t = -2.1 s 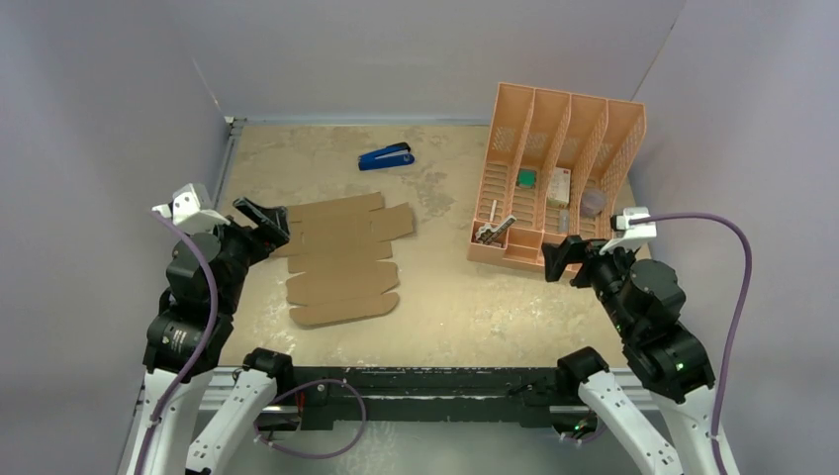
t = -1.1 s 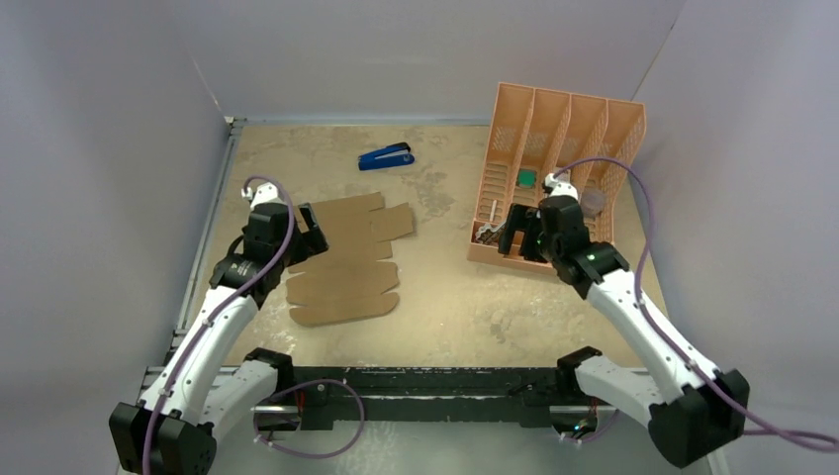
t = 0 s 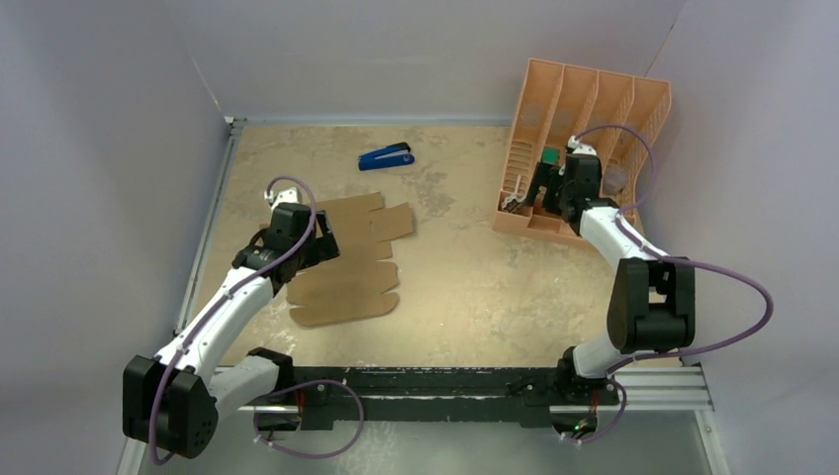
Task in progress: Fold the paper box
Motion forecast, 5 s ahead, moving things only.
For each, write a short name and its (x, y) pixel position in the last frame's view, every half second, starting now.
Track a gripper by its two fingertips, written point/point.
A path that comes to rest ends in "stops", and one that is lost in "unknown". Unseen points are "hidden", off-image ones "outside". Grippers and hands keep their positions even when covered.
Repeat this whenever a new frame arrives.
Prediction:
brown cardboard box blank: (340, 257) (340, 257) (340, 257) (343, 255) (346, 253) (364, 256) (382, 259) (395, 261) (395, 261) (406, 273) (415, 281)
robot's left gripper: (297, 258)/(333, 246) (301, 259)/(337, 247) (301, 258)/(336, 247) (304, 255)/(339, 244) (319, 253)/(352, 244) (355, 251)/(387, 243) (342, 248)/(375, 236) (291, 252)/(320, 235) (319, 255)/(330, 250) (344, 250)/(347, 249) (354, 252)/(356, 252)
robot's right gripper: (531, 196)/(565, 205) (569, 197)/(604, 209) (477, 170)/(512, 169) (473, 190)/(506, 190) (493, 189)/(528, 190) (471, 201)/(503, 202) (463, 219)/(493, 221) (458, 219)/(486, 220) (459, 220)/(487, 220) (460, 223)/(488, 220) (448, 211)/(472, 204)

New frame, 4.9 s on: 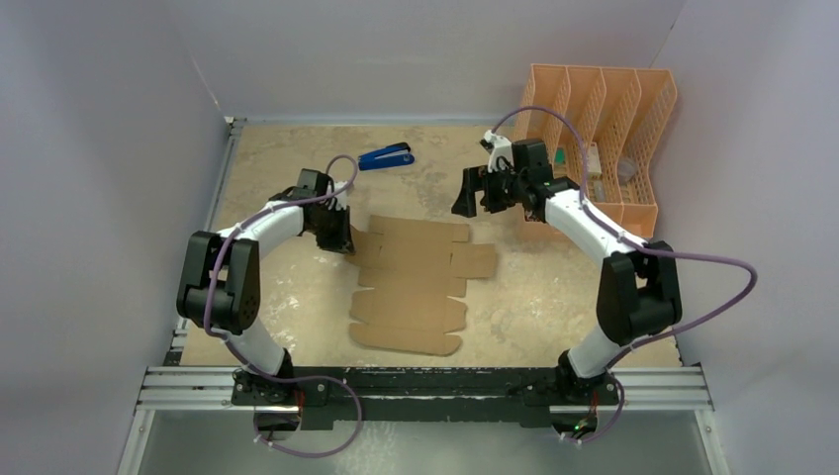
brown cardboard box blank: (414, 282) (416, 279) (414, 282) (412, 279) (412, 275) (408, 275) (406, 278) (406, 280) (405, 282) (405, 281) (404, 269)
robot's left gripper: (353, 252)/(355, 252) (359, 244)/(361, 244) (359, 244)/(361, 245) (334, 241)/(349, 241) (332, 221)/(350, 218) (373, 228)/(379, 226) (365, 234)/(369, 233) (358, 221)/(371, 217) (367, 196)/(383, 197) (377, 212)/(390, 214) (382, 221)/(394, 222)
robot's right gripper: (454, 210)/(479, 203) (435, 220)/(453, 214) (430, 231)/(436, 228) (434, 228)/(434, 228) (434, 222)/(434, 222) (431, 224)/(431, 224) (430, 226)/(431, 226) (431, 229)/(431, 229) (428, 232)/(429, 231) (429, 233)/(429, 233) (429, 216)/(429, 216)

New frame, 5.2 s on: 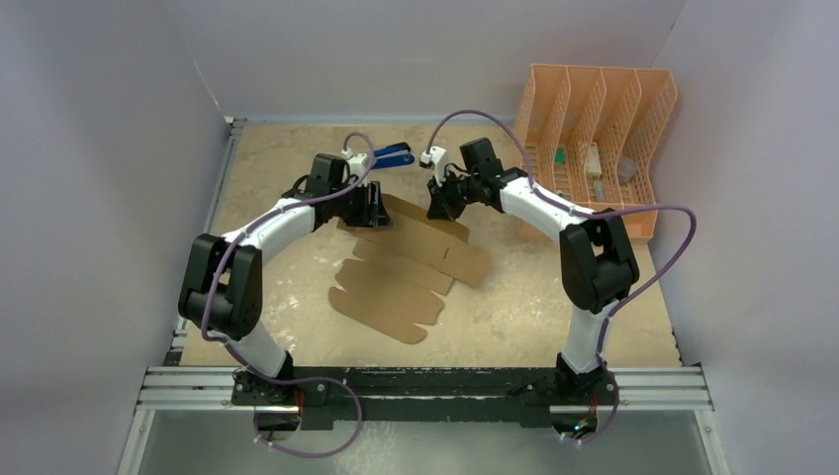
brown cardboard box blank: (404, 264) (405, 264) (405, 266) (408, 268) (405, 268) (406, 268) (407, 268) (409, 268) (412, 270) (419, 267) (420, 266)
robot's left gripper: (378, 222)/(391, 222) (346, 234)/(364, 232) (352, 246)/(368, 243) (360, 247)/(370, 245) (373, 243)/(380, 241) (348, 241)/(364, 237) (360, 248)/(375, 244) (372, 243)/(383, 240) (375, 246)/(386, 243) (359, 228)/(372, 225) (333, 213)/(351, 209)

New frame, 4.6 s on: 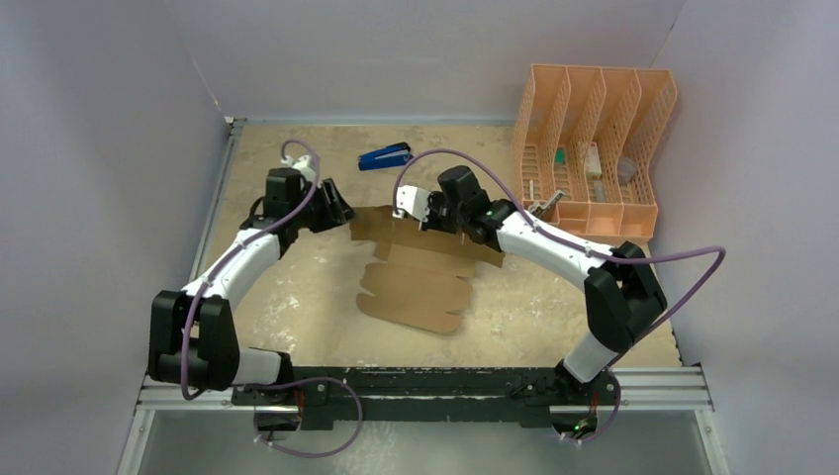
robot's left gripper: (342, 218)/(357, 214) (338, 216)/(355, 212) (349, 217)/(361, 216) (357, 224)/(367, 223) (344, 207)/(361, 207) (358, 218)/(369, 219) (369, 225)/(372, 225) (379, 234)/(382, 234) (389, 244)/(394, 244) (395, 248)/(403, 248) (375, 229)/(393, 230)
robot's right gripper: (432, 214)/(432, 214) (428, 215)/(428, 215) (429, 217)/(429, 217) (431, 220)/(431, 220) (433, 221)/(433, 221) (432, 221)/(432, 221) (432, 219)/(432, 219) (435, 224)/(435, 224) (436, 231)/(436, 231) stops

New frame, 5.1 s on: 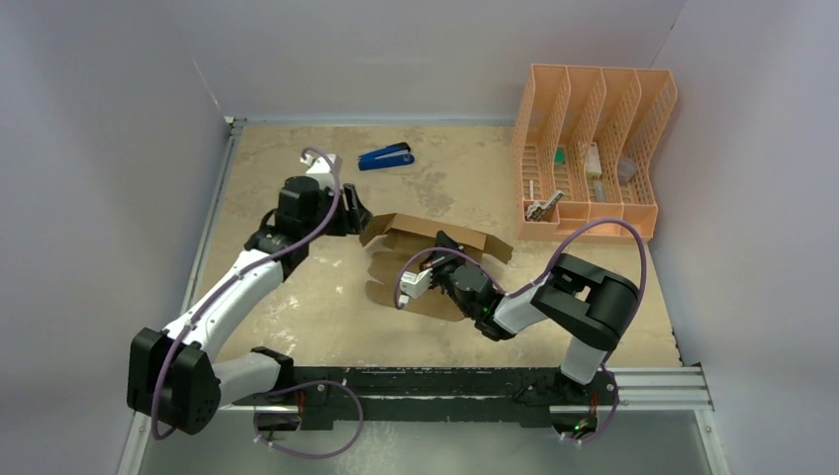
robot's left gripper: (353, 215)/(372, 215) (332, 214)/(350, 214) (358, 227)/(372, 230) (374, 238)/(386, 243) (386, 240)/(397, 246) (380, 227)/(394, 232) (383, 226)/(396, 231) (378, 228)/(394, 234) (392, 227)/(405, 234) (384, 232)/(392, 236) (380, 231)/(391, 233)

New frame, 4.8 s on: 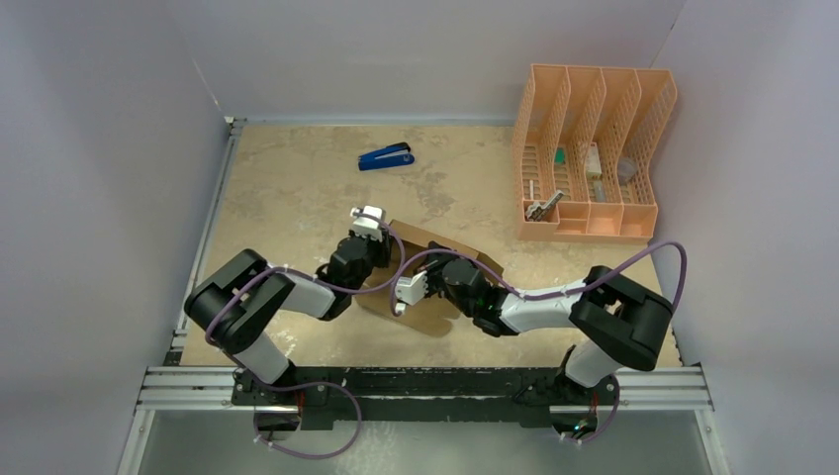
brown cardboard box blank: (422, 276) (421, 276) (419, 276) (415, 278) (410, 278) (406, 277) stops
robot's left gripper: (382, 232)/(392, 235) (381, 231)/(390, 231) (378, 233)/(386, 233) (372, 233)/(383, 232) (361, 237)/(372, 235) (352, 241)/(371, 238) (338, 244)/(360, 239) (322, 222)/(348, 211) (346, 232)/(369, 225) (358, 234)/(369, 230) (358, 237)/(368, 232)
robot's right gripper: (428, 244)/(428, 244) (427, 246)/(427, 246) (425, 248)/(425, 248) (422, 247)/(422, 247) (424, 260)/(424, 249) (432, 265)/(436, 241) (439, 267)/(451, 236) (448, 243)/(474, 224) (447, 248)/(474, 235) (445, 256)/(469, 244) (446, 257)/(470, 245)

